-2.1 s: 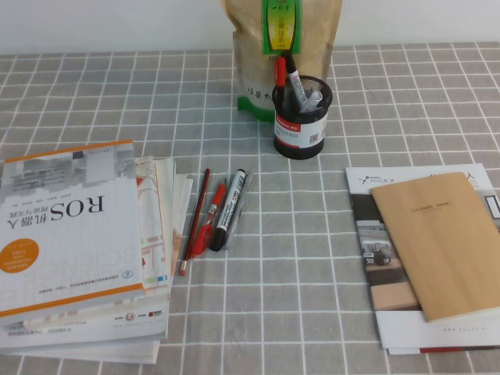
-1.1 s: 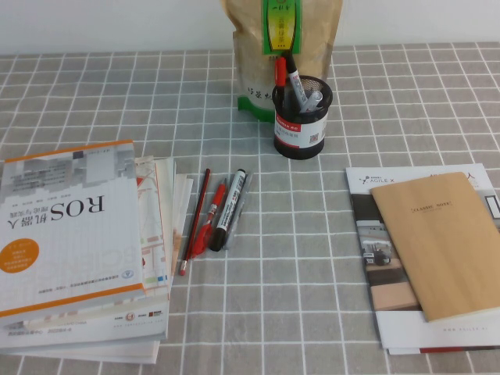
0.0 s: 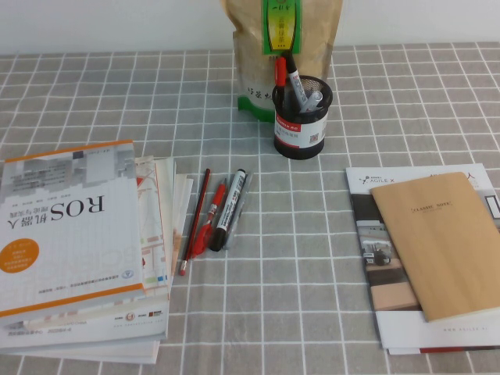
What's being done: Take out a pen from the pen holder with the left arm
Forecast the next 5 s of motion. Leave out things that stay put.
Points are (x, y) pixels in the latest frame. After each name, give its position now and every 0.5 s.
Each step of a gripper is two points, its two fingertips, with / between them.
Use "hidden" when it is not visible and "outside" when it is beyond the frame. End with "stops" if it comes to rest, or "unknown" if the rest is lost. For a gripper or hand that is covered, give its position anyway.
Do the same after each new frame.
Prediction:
black robot gripper: outside outside outside outside outside (270, 98)/(300, 133) (273, 98)/(304, 131) (278, 98)/(309, 128) (283, 98)/(314, 125) (262, 98)/(290, 123) (267, 88)/(294, 104)

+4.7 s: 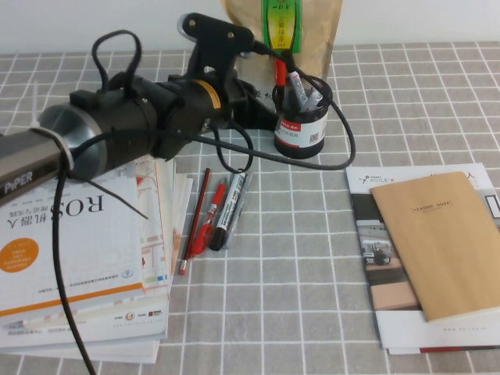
white marker pen: (302, 116) (302, 116) (302, 116) (302, 116) (304, 116) (306, 115) (308, 114) (311, 110) stops
black robot gripper: (254, 98)/(280, 122) (275, 81)/(303, 92) (285, 92)/(319, 111) (294, 98)/(332, 123) (300, 94)/(329, 113) (306, 91)/(328, 105) (311, 90)/(329, 103) (316, 83)/(333, 98) (319, 83)/(337, 99) stops

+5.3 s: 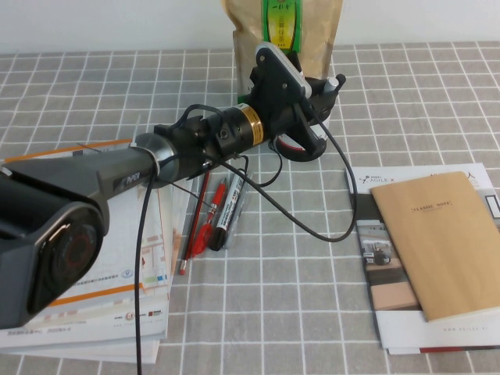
white marker pen: (312, 106) (293, 59) (273, 11) (201, 97) (212, 172) (239, 227) (245, 217) (254, 216) stops
black-capped whiteboard marker: (228, 209) (228, 209) (228, 209) (228, 209) (228, 209) (228, 209) (226, 209) (217, 208) stops
black robot gripper: (326, 81)/(336, 93) (298, 41)/(310, 48) (270, 0)/(284, 4) (197, 57)/(215, 62) (209, 134)/(227, 138) (236, 198)/(254, 201) (236, 189)/(257, 192) (222, 188)/(257, 191) (189, 208)/(224, 214) (156, 229)/(190, 237) (100, 252)/(131, 259)

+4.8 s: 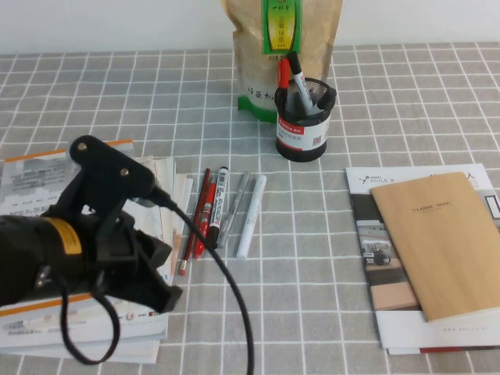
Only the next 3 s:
black robot gripper: (137, 241)/(170, 251) (46, 269)/(74, 271) outside outside outside outside outside

